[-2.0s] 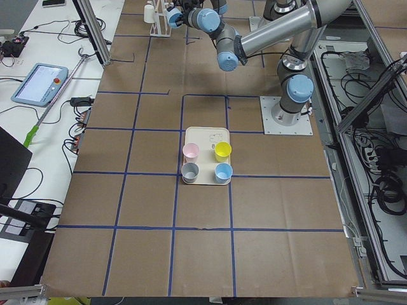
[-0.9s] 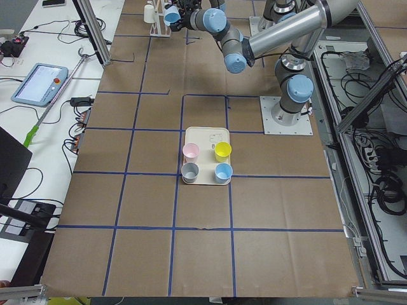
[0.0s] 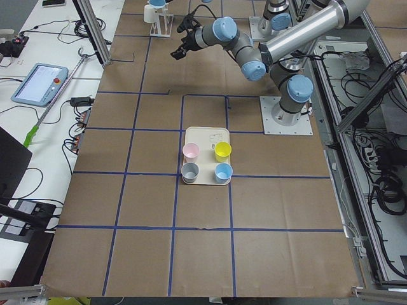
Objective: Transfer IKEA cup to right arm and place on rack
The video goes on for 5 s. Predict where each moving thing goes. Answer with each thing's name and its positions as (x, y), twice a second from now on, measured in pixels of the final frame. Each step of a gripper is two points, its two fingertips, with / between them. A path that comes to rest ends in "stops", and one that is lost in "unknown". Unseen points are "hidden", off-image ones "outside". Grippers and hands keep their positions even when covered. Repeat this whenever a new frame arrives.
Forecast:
robot's left gripper: (172, 55)/(182, 42) (164, 78)/(169, 64) (163, 83)/(168, 72) (178, 69)/(183, 57) (192, 61)/(195, 48) (194, 59)/(197, 46) stops
robot's right gripper: outside/(157, 1) outside outside outside outside outside outside outside outside outside outside

